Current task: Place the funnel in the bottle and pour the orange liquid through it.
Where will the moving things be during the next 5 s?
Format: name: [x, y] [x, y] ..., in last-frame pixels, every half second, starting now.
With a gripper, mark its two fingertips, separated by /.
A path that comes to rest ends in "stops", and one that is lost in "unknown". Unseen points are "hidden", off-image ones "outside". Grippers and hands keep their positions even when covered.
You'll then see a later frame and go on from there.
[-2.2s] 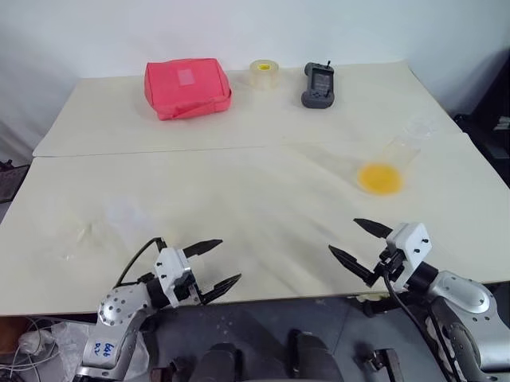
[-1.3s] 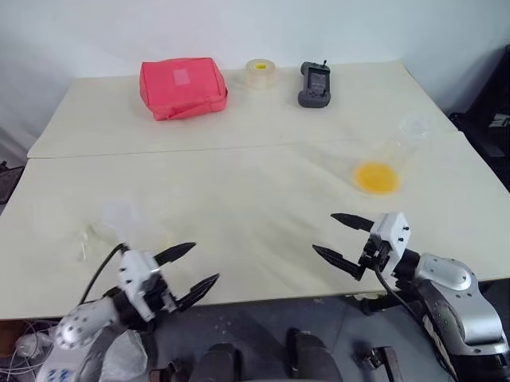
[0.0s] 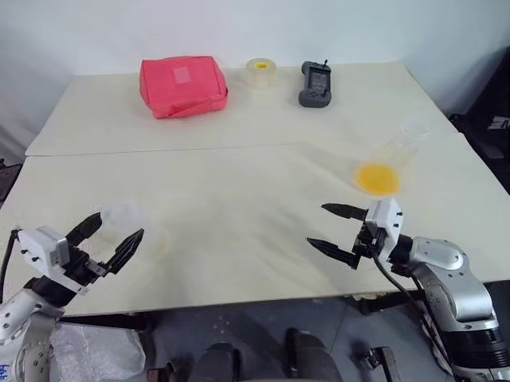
small frosted plastic flask: [137, 228] [142, 226] [170, 210] [245, 173] [256, 185] [267, 197] stops
clear plastic funnel: [81, 240] [81, 240] [81, 240] [81, 240] [81, 240] [81, 240] [81, 240] [81, 240] [81, 240] [81, 240] [94, 220]
left gripper: [101, 212]/[144, 229] [115, 200]/[151, 214] [150, 180]/[180, 195] [238, 139]/[259, 164] [252, 152]/[271, 182] [267, 165]/[283, 201] [225, 165]/[243, 197] [152, 178]/[178, 201] [74, 237]/[115, 241] [46, 253]/[86, 240] [79, 223]/[107, 215]
right gripper: [320, 206]/[306, 238] [325, 207]/[310, 238] [330, 203]/[312, 235] [338, 199]/[316, 231] [336, 201]/[315, 233] [334, 203]/[313, 234] [325, 205]/[309, 239] [308, 210]/[301, 249] [291, 213]/[291, 256] [293, 212]/[295, 251] [298, 204]/[296, 243]

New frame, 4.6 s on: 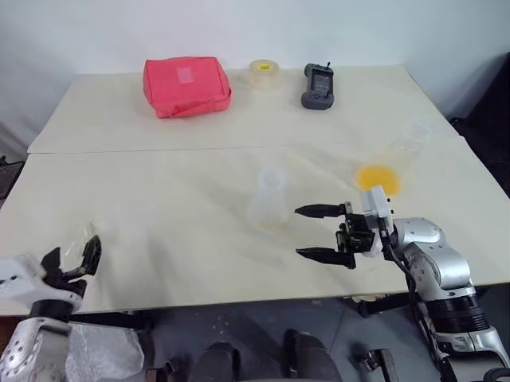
clear plastic funnel: [81, 240] [98, 215] [114, 191] [147, 162] [214, 137] [255, 151] [263, 146] [257, 148] [267, 156] [271, 162] [271, 163]
left gripper: [60, 247]/[97, 235] [84, 217]/[109, 210] [108, 188]/[122, 186] [148, 158]/[152, 161] [213, 142]/[215, 147] [248, 155]/[250, 161] [255, 147]/[256, 153] [249, 149]/[250, 155] [258, 162]/[257, 168] [274, 159]/[263, 178] [259, 163]/[250, 188]
right gripper: [294, 211]/[295, 250] [299, 202]/[296, 241] [304, 193]/[298, 233] [312, 185]/[300, 224] [328, 184]/[309, 222] [339, 188]/[316, 223] [344, 191]/[318, 225] [346, 192]/[320, 227] [346, 193]/[321, 227] [348, 197]/[322, 230] [382, 191]/[349, 217]

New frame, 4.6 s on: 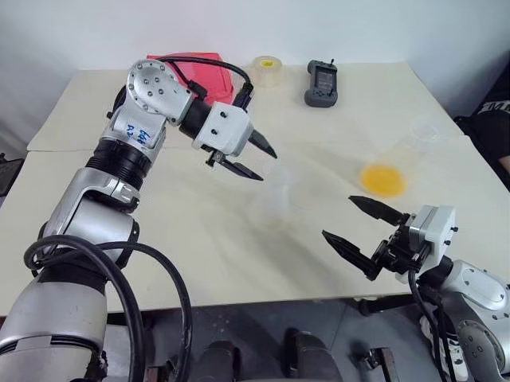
small frosted plastic flask: [269, 199] [269, 199] [269, 199] [269, 199] [266, 199] [263, 199] stops
clear plastic funnel: [272, 163] [271, 163] [270, 164] [269, 164] [267, 163] [265, 162] [264, 163] stops
large clear conical flask: [392, 158] [392, 158] [392, 158] [392, 158] [390, 156] [387, 154] [372, 148] [350, 140] [328, 132] [317, 115] [310, 108]
left gripper: [277, 158]/[264, 180] [254, 165]/[246, 191] [231, 172]/[228, 201] [214, 177]/[217, 210] [214, 172]/[219, 204] [214, 167]/[222, 197] [216, 165]/[224, 196] [217, 164]/[224, 197] stops
right gripper: [348, 197]/[322, 231] [391, 190]/[356, 214] [433, 183]/[390, 197] [467, 166]/[420, 170] [448, 145]/[406, 151] [430, 125]/[392, 131] [396, 117]/[364, 130] [348, 112]/[326, 133] [301, 106]/[288, 135] [286, 111]/[282, 142] [274, 117]/[277, 146]

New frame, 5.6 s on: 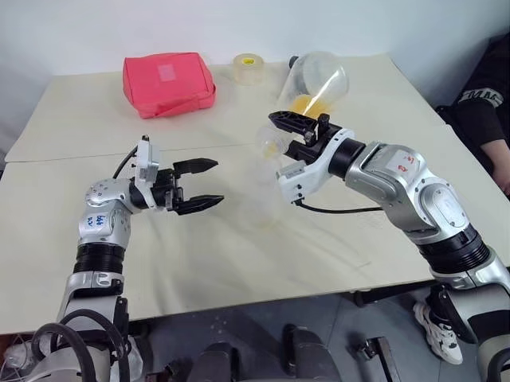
large clear conical flask: [307, 99] [303, 94] [305, 91] [304, 90] [306, 87] [304, 83] [300, 83] [301, 87] [349, 119] [374, 155] [363, 168]
left gripper: [218, 162]/[225, 197] [218, 166]/[223, 201] [212, 169]/[218, 204] [209, 172]/[215, 207] [209, 172]/[215, 208] [209, 171]/[215, 207] [209, 170]/[215, 206] [213, 169]/[218, 205] [216, 162]/[220, 198] [220, 162]/[226, 195] [215, 163]/[226, 191]
right gripper: [268, 116]/[274, 145] [264, 118]/[272, 146] [266, 114]/[274, 142] [265, 117]/[273, 144] [267, 115]/[276, 141] [264, 115]/[274, 140] [261, 118]/[272, 142] [262, 117]/[272, 142] [336, 80]/[312, 110] [409, 124]/[373, 130] [403, 131]/[364, 142]

